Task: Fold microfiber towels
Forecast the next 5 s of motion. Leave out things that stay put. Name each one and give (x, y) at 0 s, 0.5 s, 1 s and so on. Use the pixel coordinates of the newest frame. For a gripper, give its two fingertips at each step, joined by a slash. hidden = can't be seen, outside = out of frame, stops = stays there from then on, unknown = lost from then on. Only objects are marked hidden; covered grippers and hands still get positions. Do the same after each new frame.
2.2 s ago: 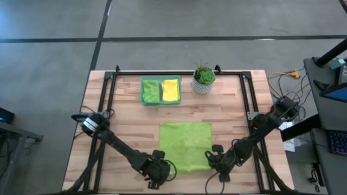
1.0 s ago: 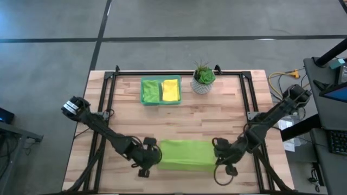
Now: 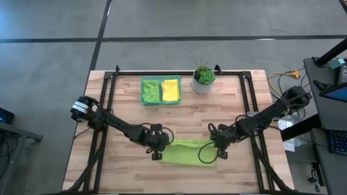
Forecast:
light green microfiber towel: (188, 153) (186, 147) (185, 147) (185, 147) (184, 147) (184, 146) (184, 146) (184, 146) (183, 146) (185, 148) (188, 148)
robot's left gripper: (165, 144)/(165, 144) (161, 130)/(162, 133) (164, 130)/(165, 136) (160, 129)/(161, 134) (158, 132)/(159, 138) (157, 134)/(157, 137) (157, 131)/(158, 133) (167, 138)/(167, 138) (161, 137)/(161, 137) (158, 149)/(158, 149) (173, 149)/(173, 149)
robot's right gripper: (214, 147)/(214, 147) (211, 137)/(212, 135) (207, 141)/(208, 138) (205, 144)/(205, 143) (203, 141)/(203, 140) (204, 132)/(204, 131) (201, 131)/(201, 131) (203, 146)/(203, 146) (204, 151)/(204, 151) (206, 145)/(206, 144) (205, 138)/(205, 138)

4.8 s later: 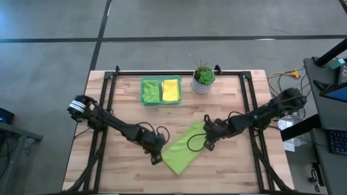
light green microfiber towel: (188, 148) (188, 148) (188, 148) (187, 147) (180, 145) (174, 145) stops
robot's left gripper: (160, 154)/(160, 154) (187, 136)/(187, 136) (192, 124)/(192, 124) (194, 132)/(194, 132) (180, 127)/(180, 127) (171, 127)/(171, 127) (169, 136)/(169, 136) (158, 163)/(158, 163) (149, 174)/(149, 174) (146, 177)/(146, 177) (161, 164)/(159, 169)
robot's right gripper: (205, 138)/(206, 137) (207, 142)/(208, 142) (211, 152)/(211, 151) (211, 148)/(211, 148) (211, 148)/(212, 147) (207, 137)/(207, 137) (191, 138)/(192, 137) (187, 146)/(187, 145) (182, 153)/(182, 152) (180, 160)/(179, 158) (185, 165)/(184, 159)

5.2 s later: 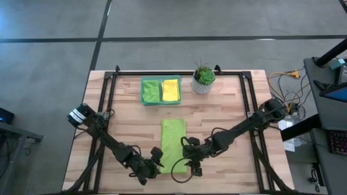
robot's left gripper: (164, 167)/(161, 172) (165, 172)/(162, 178) (163, 172)/(162, 173) (167, 168)/(167, 168) (167, 169)/(167, 169) (170, 166)/(170, 166) (170, 159)/(170, 159) (167, 157)/(167, 157) stops
robot's right gripper: (185, 165)/(185, 160) (188, 165)/(188, 160) (189, 164)/(189, 161) (186, 162)/(186, 159) (181, 144)/(181, 144) (181, 145)/(181, 145) (184, 145)/(184, 145) (186, 157)/(186, 157) (185, 158)/(185, 157) (185, 158)/(185, 158) (184, 161)/(184, 160)

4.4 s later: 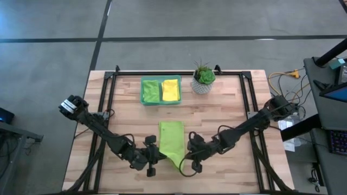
light green microfiber towel: (172, 144) (172, 143) (172, 143) (173, 141) (173, 141) (173, 140) (173, 140) (172, 142) (172, 141) (171, 137) (171, 135)
robot's left gripper: (167, 157)/(167, 157) (167, 157)/(167, 157) (168, 154)/(168, 154) (171, 147)/(171, 147) (172, 146)/(172, 146) (171, 145)/(171, 145) (170, 146)/(170, 146) (165, 157)/(165, 157) (162, 160)/(162, 160) (159, 144)/(159, 144) (158, 132)/(158, 132)
robot's right gripper: (185, 158)/(185, 157) (185, 159)/(185, 159) (184, 161)/(184, 156) (185, 165)/(185, 154) (178, 165)/(179, 154) (182, 157)/(183, 154) (184, 158)/(185, 158) (186, 161)/(186, 161) (183, 157)/(183, 157) (180, 147)/(180, 147) (179, 134)/(179, 134)

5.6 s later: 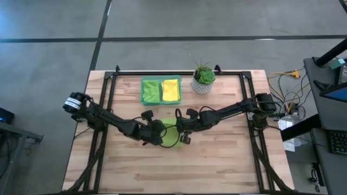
robot's left gripper: (162, 124)/(162, 124) (162, 119)/(162, 119) (158, 112)/(161, 117) (161, 127)/(163, 131) (162, 136)/(163, 139) (161, 126)/(162, 130) (160, 137)/(160, 140) (164, 140)/(164, 143) (163, 139)/(164, 142) (165, 143)/(165, 143) (169, 144)/(169, 144)
robot's right gripper: (182, 128)/(182, 128) (182, 123)/(182, 123) (181, 118)/(183, 114) (187, 139)/(188, 134) (188, 136)/(188, 130) (179, 124)/(180, 120) (182, 127)/(183, 123) (183, 131)/(184, 128) (184, 130)/(184, 127) (183, 131)/(184, 128) (179, 137)/(180, 134)

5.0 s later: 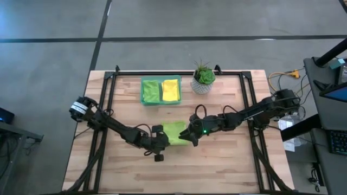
robot's right gripper: (179, 137)/(180, 134) (178, 138)/(179, 135) (178, 138)/(179, 135) (178, 138)/(179, 135) (179, 141)/(179, 137) (179, 141)/(179, 138) (179, 139)/(179, 136) (179, 139)/(179, 136) (178, 138)/(178, 136) (180, 137)/(183, 135) (188, 137)/(191, 134)

